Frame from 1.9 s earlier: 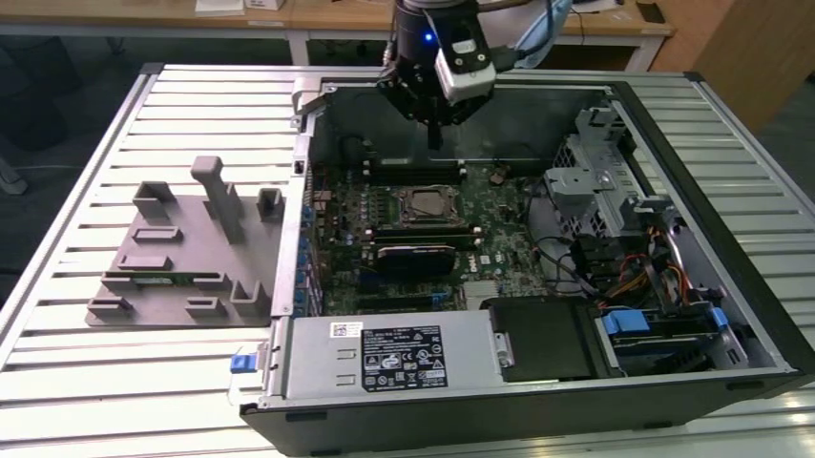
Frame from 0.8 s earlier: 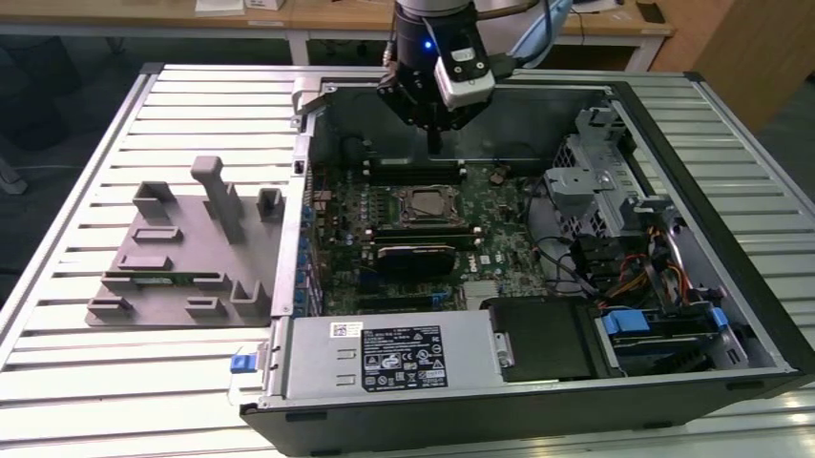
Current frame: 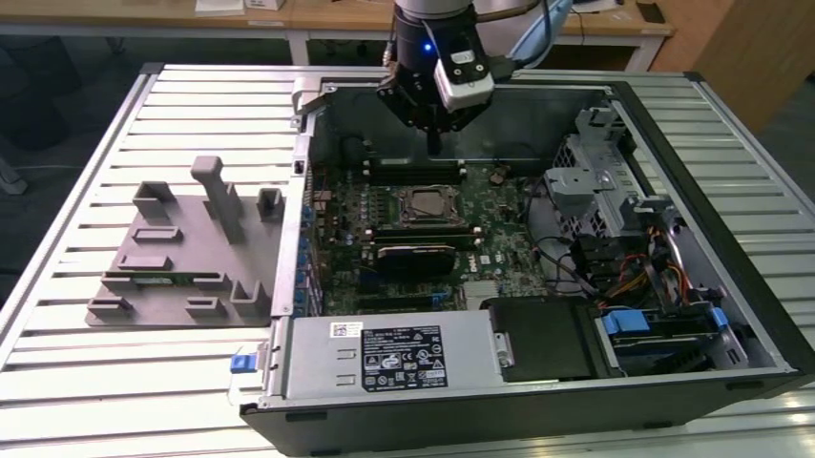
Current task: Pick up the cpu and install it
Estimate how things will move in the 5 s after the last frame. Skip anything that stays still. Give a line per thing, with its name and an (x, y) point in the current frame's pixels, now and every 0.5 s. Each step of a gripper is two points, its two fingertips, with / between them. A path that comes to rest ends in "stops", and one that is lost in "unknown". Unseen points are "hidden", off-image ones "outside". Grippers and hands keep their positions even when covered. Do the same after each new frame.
gripper: (433, 159)/(433, 159) (433, 160)/(433, 160) (433, 161)/(432, 161) (433, 161)/(432, 161) (432, 170)/(431, 170) (431, 171)/(431, 171) (432, 173)/(431, 173) (432, 175)/(431, 174) stops

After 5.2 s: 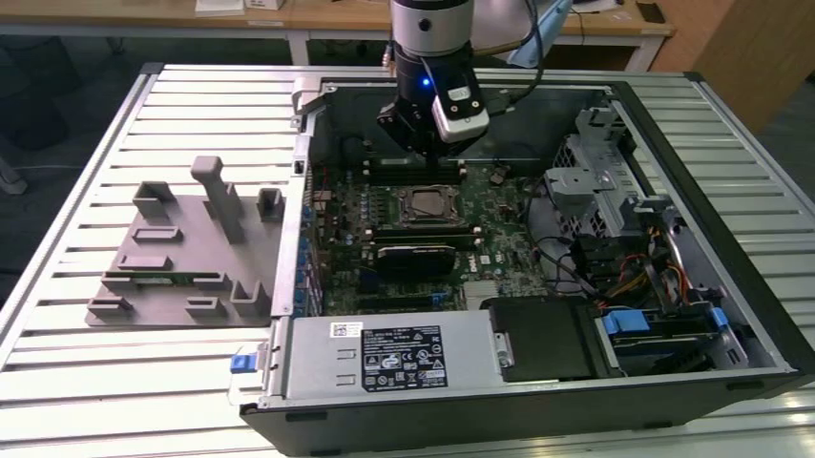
gripper: (431, 180)/(431, 180) (431, 182)/(431, 182) (431, 185)/(431, 185) (431, 189)/(431, 188) (431, 192)/(431, 191) (431, 194)/(431, 194) (431, 197)/(430, 197) (431, 200)/(430, 199) stops

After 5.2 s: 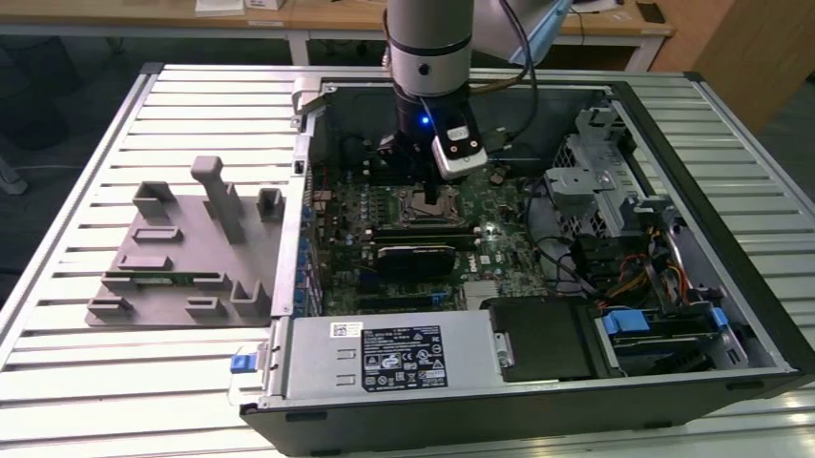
gripper: (430, 205)/(430, 205) (429, 207)/(429, 207) (423, 210)/(423, 210) (421, 212)/(421, 212) (421, 213)/(420, 212) (421, 213)/(420, 213) (417, 220)/(416, 220) stops

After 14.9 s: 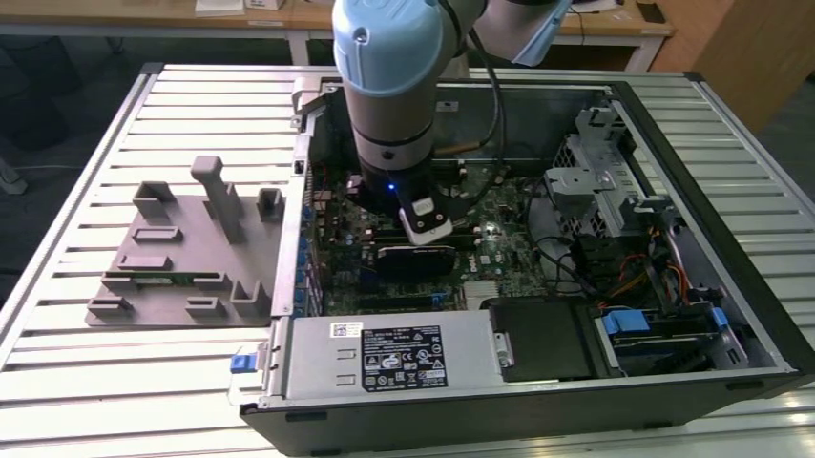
gripper: (400, 227)/(399, 227) (400, 226)/(399, 226) (399, 226)/(399, 226) (399, 226)/(399, 226) (399, 226)/(398, 226) (398, 227)/(397, 227) (398, 225)/(398, 225) (398, 218)/(398, 218) (399, 219)/(399, 219) (405, 219)/(405, 219) (414, 217)/(413, 217)

